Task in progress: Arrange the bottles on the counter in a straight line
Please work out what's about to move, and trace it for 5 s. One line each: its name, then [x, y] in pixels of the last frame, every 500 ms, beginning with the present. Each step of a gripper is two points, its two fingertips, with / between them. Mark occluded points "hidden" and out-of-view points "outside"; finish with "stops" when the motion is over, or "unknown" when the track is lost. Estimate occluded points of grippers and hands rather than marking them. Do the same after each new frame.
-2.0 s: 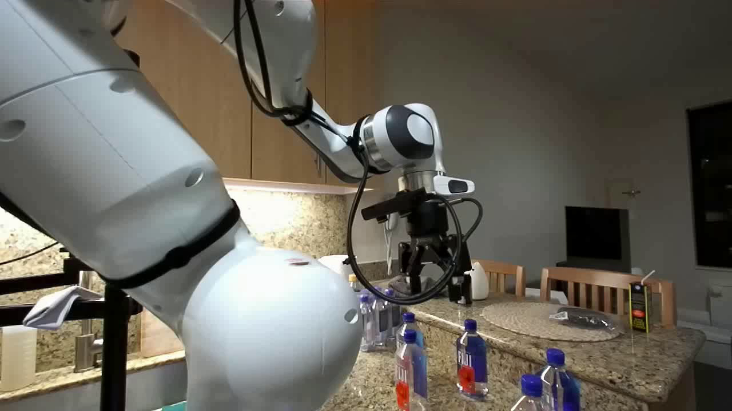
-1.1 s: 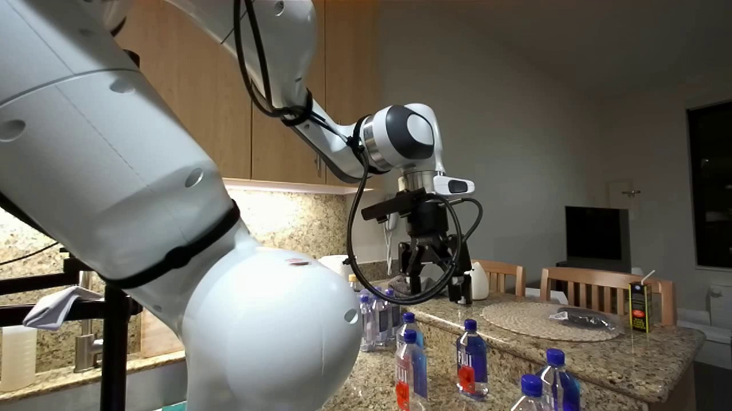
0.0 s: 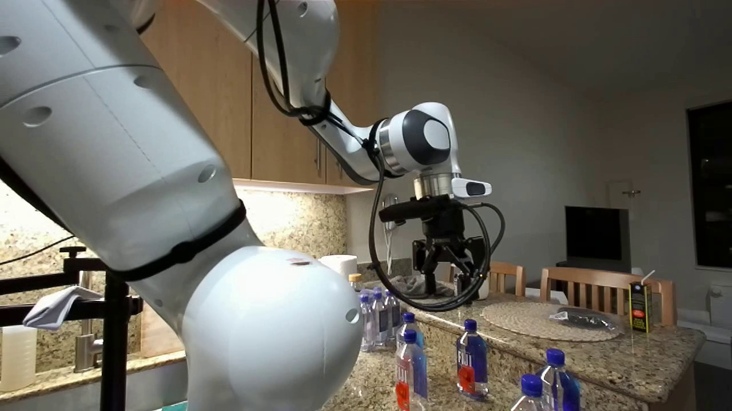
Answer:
gripper: [473, 300]/[434, 295] [474, 296]/[438, 291] [480, 299]/[447, 293] [483, 295]/[451, 289] [498, 288]/[465, 283] [524, 285]/[487, 282] [557, 309]/[516, 301] [567, 328]/[525, 313] [589, 356]/[545, 337] [591, 372]/[549, 347] [572, 375]/[546, 357]

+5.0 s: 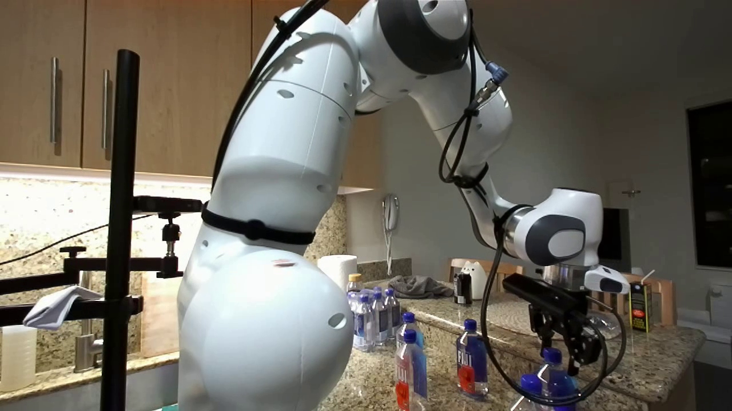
Fiji water bottle with blue cap: [556, 396] [548, 395] [541, 394] [537, 392] [533, 390] stops
gripper: [572, 375]/[546, 357] [562, 369]/[556, 365] [560, 371]/[549, 362] [559, 365]/[529, 346] [546, 358]/[517, 340] [534, 352]/[523, 345] [530, 341]/[515, 332] [534, 336]/[502, 319] [533, 345]/[495, 325] [539, 351]/[513, 338] [534, 346]/[522, 341]

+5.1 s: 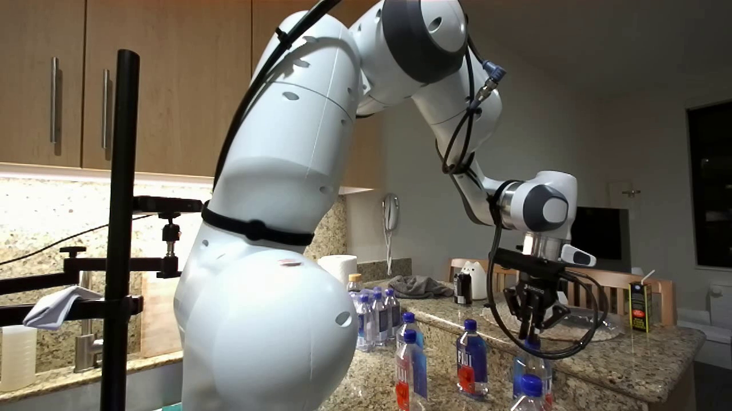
Fiji water bottle with blue cap: [533, 384] [534, 384] [532, 383] [531, 382] [527, 380] [506, 383] [492, 387] [481, 395] [484, 399] [489, 400] [491, 402]
gripper: [532, 344]/[524, 340] [537, 351]/[513, 339] [537, 354]/[514, 342] [533, 352]/[519, 345] [529, 350]/[515, 344] [510, 350]/[496, 343] [488, 352]/[475, 345] [481, 363]/[468, 357] [485, 368]/[472, 361] stops

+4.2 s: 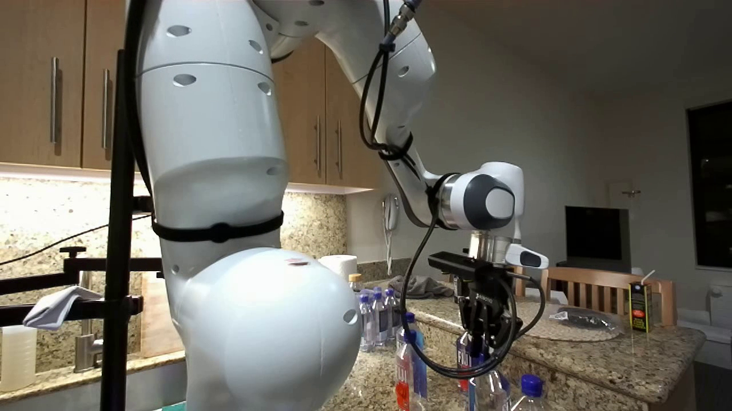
gripper: [489, 367]/[477, 359] [486, 368]/[475, 360] [486, 374]/[475, 365] [495, 376]/[483, 368] [495, 376]/[483, 368] [501, 371]/[482, 358] [514, 362]/[480, 341] [504, 360]/[471, 340] [499, 374]/[466, 353] [494, 391]/[470, 374] [489, 386]/[476, 377]

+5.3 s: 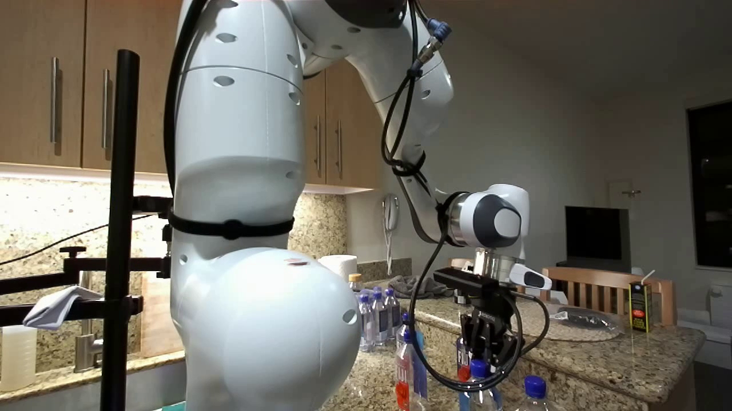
Fiji water bottle with blue cap: [480, 404] [488, 405] [494, 405] stops
gripper: [490, 386]/[477, 377] [497, 389]/[484, 380] [504, 390]/[490, 381] [508, 388]/[493, 380] [514, 386]/[491, 373] [528, 369]/[490, 350] [541, 319]/[502, 310] [526, 297]/[491, 292] [508, 319]/[476, 312] [485, 327]/[454, 320] [479, 336]/[455, 330]

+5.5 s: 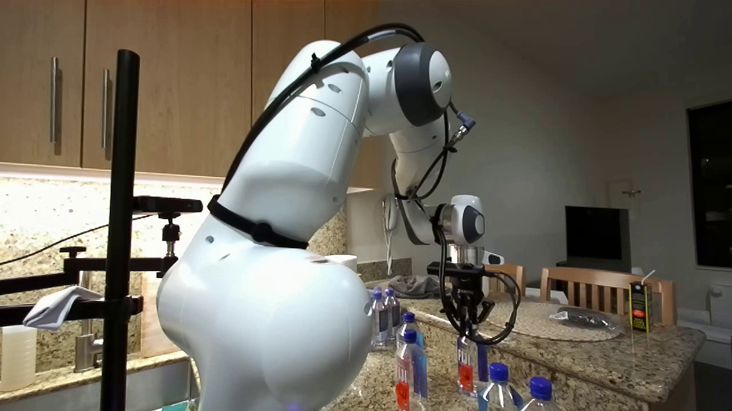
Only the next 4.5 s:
Fiji water bottle with blue cap: [472, 361] [472, 361] [472, 361] [472, 361] [473, 361] [473, 360] [468, 365] [463, 383] [464, 395] [464, 396]
gripper: [472, 339]/[464, 337] [478, 339]/[460, 335] [487, 334]/[455, 328] [480, 334]/[462, 330] [477, 333]/[466, 331] [480, 332]/[468, 329] [473, 332]/[460, 330] [472, 359]/[457, 356] [474, 368]/[459, 363] [475, 368]/[459, 363]

